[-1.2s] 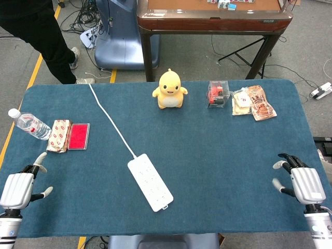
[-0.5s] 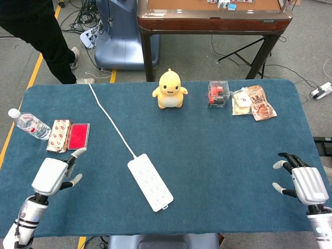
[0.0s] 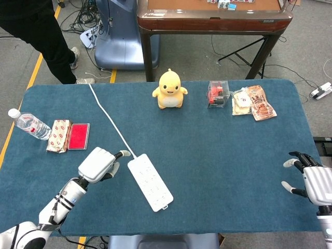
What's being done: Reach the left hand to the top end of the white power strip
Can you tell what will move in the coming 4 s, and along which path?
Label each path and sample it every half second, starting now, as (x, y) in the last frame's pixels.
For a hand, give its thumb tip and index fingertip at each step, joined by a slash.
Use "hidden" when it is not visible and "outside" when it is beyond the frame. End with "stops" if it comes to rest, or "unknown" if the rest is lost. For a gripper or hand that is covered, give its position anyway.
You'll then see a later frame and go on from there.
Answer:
left hand: (118, 163)/(130, 154) (129, 167)/(140, 158) (129, 170)/(139, 161) (128, 172)/(138, 163) (130, 173)/(139, 165) (131, 173)/(140, 165) (130, 173)/(140, 166) (118, 167)/(127, 156) (96, 158)/(105, 140)
right hand: (282, 182)/(284, 166) (282, 180)/(283, 164) (279, 180)/(280, 164) (277, 180)/(278, 164) (277, 181)/(278, 164) (277, 181)/(277, 164) (276, 181)/(276, 164) (274, 180)/(275, 164) (272, 180)/(272, 164)

